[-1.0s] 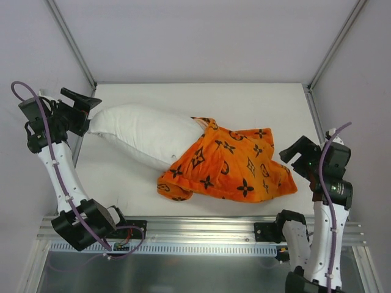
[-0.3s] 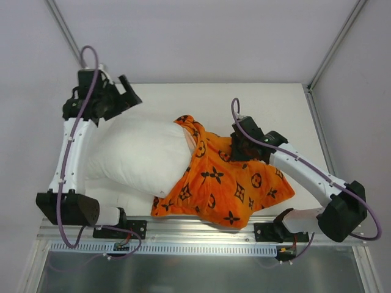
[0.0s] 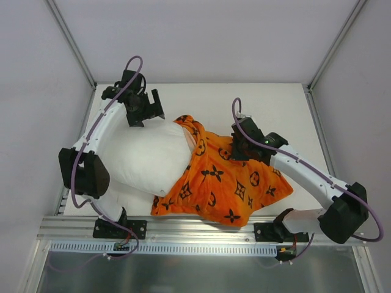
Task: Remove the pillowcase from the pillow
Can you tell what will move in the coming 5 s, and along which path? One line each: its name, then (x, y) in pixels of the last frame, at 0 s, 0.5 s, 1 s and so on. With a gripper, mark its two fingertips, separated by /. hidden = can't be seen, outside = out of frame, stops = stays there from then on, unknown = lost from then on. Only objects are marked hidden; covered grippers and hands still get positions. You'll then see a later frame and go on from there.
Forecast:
white pillow: (159, 161) (160, 167) (163, 172) (185, 167) (204, 155) (198, 150) (195, 152) (186, 161) (177, 167) (176, 166) (177, 161)
orange patterned pillowcase: (222, 178) (223, 181) (226, 183) (243, 181) (259, 176) (254, 177) (249, 179) (247, 183) (246, 186) (245, 187) (249, 188)
robot's left gripper: (144, 125)/(164, 118) (164, 133)/(165, 133) (162, 135)/(163, 135) (161, 134)/(161, 134) (132, 121)/(132, 121) (158, 97)/(179, 91) (165, 111)/(184, 109) (158, 113)/(159, 112) (149, 120)/(149, 119) (150, 116)/(151, 116) (151, 114)/(152, 114)
robot's right gripper: (233, 156)/(233, 156) (233, 153)/(254, 155) (240, 142)/(257, 153) (257, 140)/(257, 140) (296, 146)/(297, 146) (286, 148)/(286, 148) (277, 151)/(278, 151) (280, 152)/(281, 152) (273, 154)/(276, 157) (238, 124)/(260, 127) (216, 136)/(217, 136)

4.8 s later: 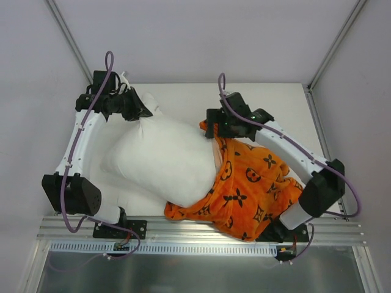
white pillow: (176, 166) (177, 155) (179, 144) (172, 143) (170, 142) (170, 145) (167, 145) (136, 153) (139, 152) (128, 119) (143, 122)
orange patterned pillowcase: (244, 187) (255, 188) (261, 182) (242, 159) (236, 151) (237, 151) (236, 147) (242, 159) (264, 158) (292, 149) (283, 158)
robot's left gripper: (151, 115)/(152, 114) (143, 112)/(143, 111) (128, 103)/(129, 103) (115, 113)/(126, 97) (131, 116)/(151, 109) (161, 152)/(176, 153) (164, 145)/(164, 145) (115, 131)/(115, 131) (119, 130)/(119, 130) (119, 92)/(120, 92) (138, 113)/(138, 112)
robot's right gripper: (207, 135)/(227, 134) (259, 140)/(259, 140) (283, 139)/(283, 139) (273, 129)/(292, 138) (247, 162)/(267, 163) (238, 183)/(258, 182) (255, 173)/(255, 173) (301, 151)/(301, 151) (324, 137)/(324, 137) (333, 110)/(333, 110) (272, 136)/(287, 144)

